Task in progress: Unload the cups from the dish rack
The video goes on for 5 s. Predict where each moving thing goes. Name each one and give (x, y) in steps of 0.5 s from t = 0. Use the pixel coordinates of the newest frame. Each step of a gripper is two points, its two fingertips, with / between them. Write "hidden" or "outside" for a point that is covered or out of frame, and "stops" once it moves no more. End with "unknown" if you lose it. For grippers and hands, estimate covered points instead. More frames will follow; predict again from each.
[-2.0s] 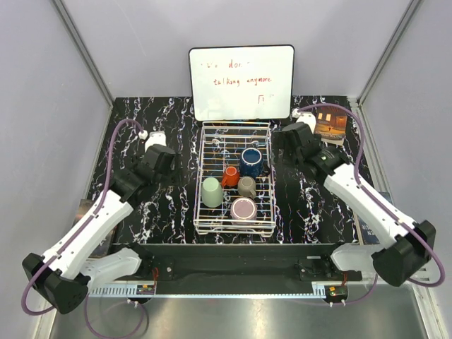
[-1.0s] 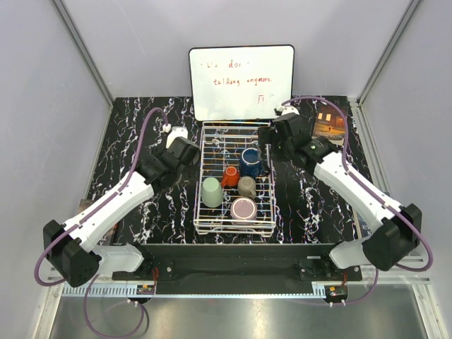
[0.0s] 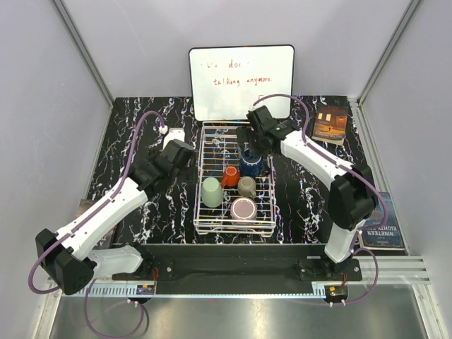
dark blue mug: (251, 162) (249, 162) (247, 162) (249, 162) (252, 163) (253, 165) (245, 149) (247, 137) (243, 134) (239, 138) (235, 139)
robot's left gripper: (164, 173)/(191, 173) (165, 175)/(191, 175) (166, 177)/(192, 177) (168, 177)/(194, 178) (169, 177)/(195, 178) (170, 176)/(196, 177) (180, 163)/(205, 161) (198, 147)/(213, 140) (212, 138)/(221, 135) (229, 138)/(236, 136) (239, 138)/(242, 137)
robot's right gripper: (241, 156)/(264, 154) (238, 157)/(260, 155) (237, 157)/(259, 156) (238, 159)/(261, 157) (242, 159)/(263, 158) (242, 163)/(264, 162) (240, 139)/(259, 143) (248, 126)/(252, 137) (248, 123)/(247, 134) (242, 127)/(242, 139) (236, 130)/(234, 141)

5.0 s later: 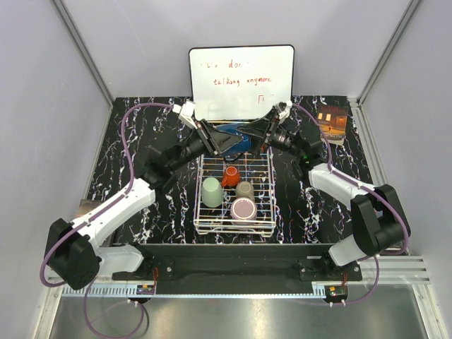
dark blue mug: (234, 139) (235, 136) (201, 142) (169, 147) (145, 149) (145, 144) (148, 144) stops
robot's left gripper: (239, 138)/(242, 137) (241, 134)/(242, 134) (222, 140)/(224, 140) (173, 138)/(175, 137) (149, 149)/(150, 148) (152, 139)/(153, 139) (156, 141)/(158, 141) (147, 143)/(160, 136) (146, 118)/(170, 107) (155, 159)/(182, 153) (154, 171)/(180, 165)
robot's right gripper: (236, 130)/(234, 141) (236, 125)/(233, 138) (237, 125)/(248, 134) (255, 130)/(274, 139) (268, 144)/(291, 152) (265, 150)/(289, 155) (261, 151)/(284, 156) (260, 158)/(283, 163) (241, 172)/(266, 170) (233, 200)/(258, 194) (227, 210)/(253, 205)

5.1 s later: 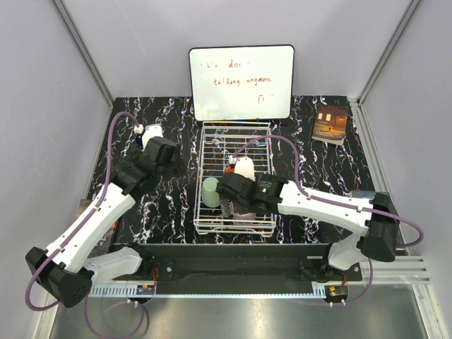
pale pink mug: (244, 211) (244, 211) (242, 211) (241, 202) (241, 167) (240, 156) (238, 145) (235, 147) stops
robot's left gripper: (153, 172)/(180, 166) (153, 173)/(180, 168) (156, 175)/(182, 169) (157, 176)/(183, 171) (168, 169)/(193, 164) (198, 152)/(216, 148) (212, 142)/(224, 138) (223, 137)/(229, 135) (229, 135)/(232, 134) (235, 139)/(235, 139) (235, 140)/(236, 140)
robot's right gripper: (227, 208)/(253, 203) (231, 207)/(257, 203) (230, 212)/(253, 207) (234, 209)/(258, 204) (237, 163)/(262, 163) (238, 151)/(253, 158) (240, 139)/(243, 150) (236, 141)/(234, 151) (237, 142)/(234, 151) (235, 147)/(235, 153) (236, 149)/(239, 154)

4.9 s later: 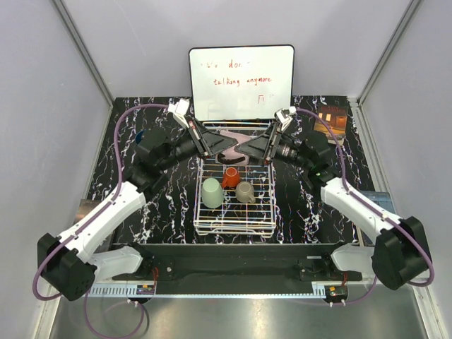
pale pink mug: (234, 148) (228, 148) (222, 148) (178, 146) (140, 170) (139, 166) (139, 166) (140, 167) hidden (140, 167) (140, 167)
robot's left gripper: (234, 140)/(235, 140) (237, 145)/(238, 145) (226, 141)/(227, 141) (176, 135)/(178, 135) (147, 162)/(148, 161) (146, 158)/(147, 158) (148, 160)/(149, 159) (143, 163)/(152, 158) (145, 151)/(168, 142) (167, 160)/(193, 156) (192, 180)/(219, 181)
robot's right gripper: (235, 149)/(237, 154) (238, 155)/(246, 160) (244, 161)/(255, 164) (253, 158)/(273, 163) (257, 164)/(279, 169) (257, 165)/(279, 168) (258, 166)/(279, 168) (258, 166)/(280, 168) (260, 165)/(283, 168) (262, 164)/(288, 163) (264, 170)/(289, 171)

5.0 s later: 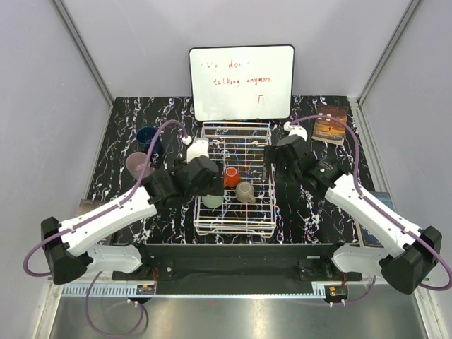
light green cup: (212, 192) (213, 193) (216, 194) (218, 194) (222, 168) (231, 157) (236, 150) (239, 152) (247, 156) (252, 150) (262, 114)
robot's left gripper: (193, 181)/(220, 182) (203, 187)/(228, 190) (206, 191)/(228, 192) (209, 192)/(227, 193) (210, 164)/(229, 164) (221, 157)/(235, 157) (233, 150)/(236, 149) (237, 153)/(238, 153) (245, 160)/(246, 159) (245, 158)/(251, 159) (209, 160)/(229, 157)
robot's right gripper: (264, 171)/(289, 171) (266, 175)/(291, 176) (267, 176)/(292, 176) (268, 178)/(293, 178) (268, 176)/(293, 176) (256, 161)/(276, 162) (252, 156)/(263, 160) (248, 151)/(256, 152) (241, 152)/(245, 152) (249, 148)/(250, 148) (258, 103)/(259, 103)

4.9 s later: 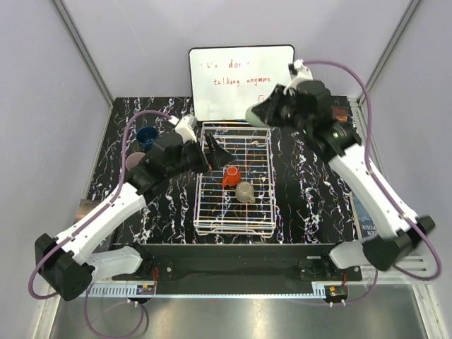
light green cup: (259, 115) (281, 108) (284, 122) (286, 127) stops
robot's left gripper: (216, 160)/(234, 157) (187, 174)/(210, 169) (185, 182)/(209, 178) (187, 184)/(212, 182) (189, 181)/(213, 180) (193, 180)/(217, 179) (193, 177)/(217, 176) (212, 179)/(235, 181) (225, 168)/(247, 170) (224, 175)/(242, 176) (227, 174)/(241, 175)
robot's right gripper: (255, 110)/(257, 110) (277, 100)/(279, 100) (279, 121)/(280, 121) (280, 127)/(282, 127) (275, 127)/(280, 128) (271, 114)/(283, 118) (263, 113)/(278, 117) (265, 154)/(279, 156) (269, 159)/(282, 161) stops

